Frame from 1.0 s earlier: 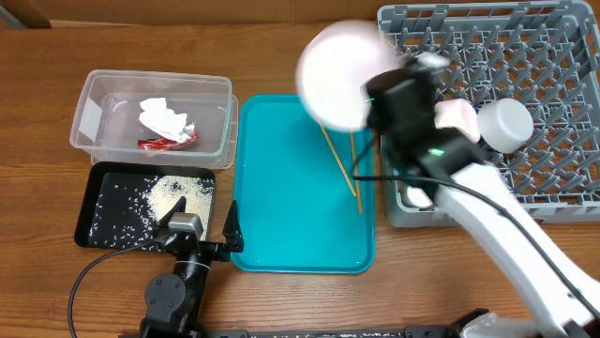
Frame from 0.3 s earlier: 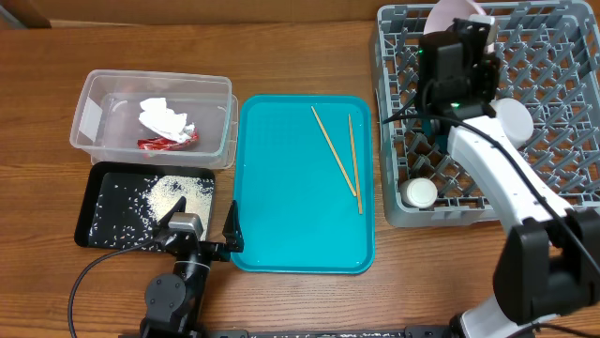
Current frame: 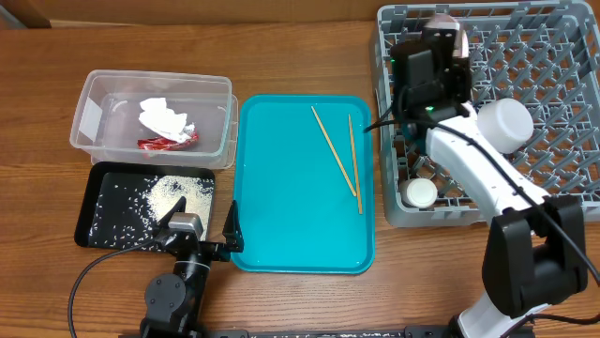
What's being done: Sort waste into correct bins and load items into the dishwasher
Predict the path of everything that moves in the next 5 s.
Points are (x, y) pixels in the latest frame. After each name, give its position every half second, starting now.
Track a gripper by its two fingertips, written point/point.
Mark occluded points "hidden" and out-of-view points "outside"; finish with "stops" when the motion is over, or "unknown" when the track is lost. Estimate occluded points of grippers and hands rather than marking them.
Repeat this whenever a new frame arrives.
wooden chopstick: (334, 151) (334, 151) (334, 151) (359, 127) (387, 102) (409, 82) hidden hidden hidden hidden hidden
wooden chopstick: (355, 163) (355, 163) (355, 163) (355, 163) (355, 163) (355, 163) (355, 163) (355, 166) (355, 161) (370, 118) (404, 111)
robot's right gripper: (458, 63)/(465, 64) (403, 96)/(431, 88) (310, 166)/(335, 149) (334, 166)/(337, 164) (335, 156)/(335, 156) (408, 116)/(408, 116) (359, 133)/(376, 128) (341, 151)/(359, 146) (352, 170)/(353, 170) (387, 84)/(388, 84) (396, 101)/(415, 98)

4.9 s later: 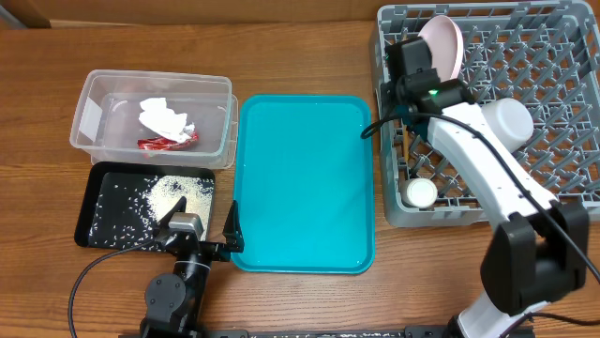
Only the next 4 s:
robot's right gripper: (400, 97)/(414, 95) (372, 103)/(419, 95) (360, 169)/(412, 147) (458, 186)/(526, 166) (428, 185)/(481, 177) (417, 193)/(465, 185) (414, 195)/(461, 188) stops

